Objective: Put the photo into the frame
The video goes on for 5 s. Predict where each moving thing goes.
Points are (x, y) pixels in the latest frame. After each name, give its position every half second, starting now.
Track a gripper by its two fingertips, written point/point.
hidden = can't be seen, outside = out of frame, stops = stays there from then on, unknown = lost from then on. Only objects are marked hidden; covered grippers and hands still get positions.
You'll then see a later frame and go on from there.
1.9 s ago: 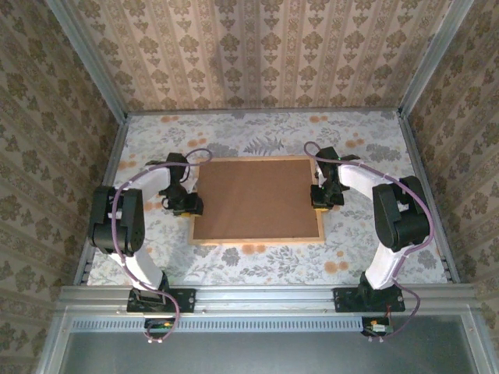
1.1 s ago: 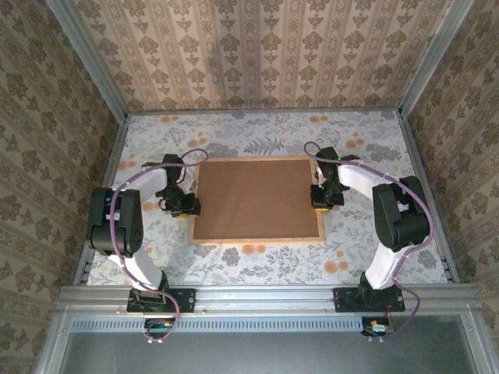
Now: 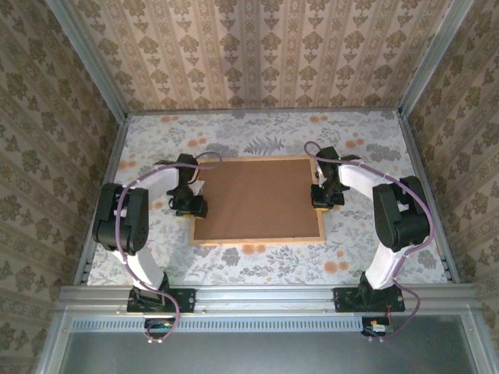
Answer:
robot's left gripper: (192, 217)/(203, 218) (192, 218)/(204, 218) (190, 218)/(203, 218) (189, 217)/(203, 221) (192, 219)/(206, 220) (187, 194)/(197, 192) (192, 189)/(200, 187) (192, 189)/(200, 187) (195, 188)/(203, 187) stops

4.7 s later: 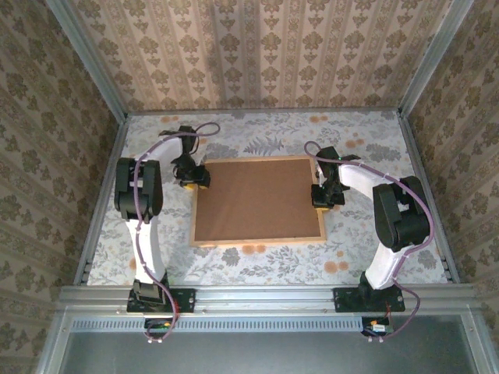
wooden picture frame with photo: (257, 199) (255, 198) (253, 197) (244, 196) (242, 196) (241, 195) (240, 194) (239, 192) (240, 190) (242, 183) (244, 171)
robot's left gripper: (195, 189)/(206, 189) (195, 187)/(207, 188) (228, 183)/(240, 192) (281, 213)/(285, 231) (261, 205)/(266, 223) (262, 209)/(268, 226) (272, 221)/(273, 241) (277, 218)/(276, 237) (281, 214)/(280, 229) (278, 212)/(277, 217) (273, 198)/(273, 202)
robot's right gripper: (318, 208)/(319, 208) (318, 208)/(319, 208) (315, 206)/(316, 206) (311, 196)/(311, 196) (298, 201)/(309, 203) (302, 203)/(303, 203) (302, 198)/(302, 198) (301, 196)/(302, 196) (303, 194)/(303, 194) (303, 192)/(304, 192) (311, 153)/(322, 155)

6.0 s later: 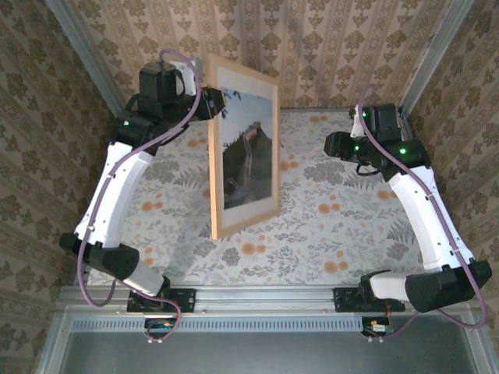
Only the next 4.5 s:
wooden picture frame with photo: (246, 147) (260, 159) (272, 171) (273, 180) (269, 190) stops
robot's left gripper: (218, 98)/(222, 97) (217, 117)/(218, 114) (230, 132)/(231, 129) (231, 145)/(233, 140) (219, 165)/(223, 154) (164, 160)/(189, 152) (133, 180)/(161, 176) (135, 181)/(163, 178) (147, 183)/(174, 182) (149, 177)/(176, 176)
robot's right gripper: (329, 144)/(343, 147) (324, 151)/(337, 153) (316, 161)/(329, 163) (312, 171)/(326, 173) (314, 174)/(328, 175) (336, 166)/(364, 169) (335, 178)/(363, 178) (336, 175)/(363, 176) stops

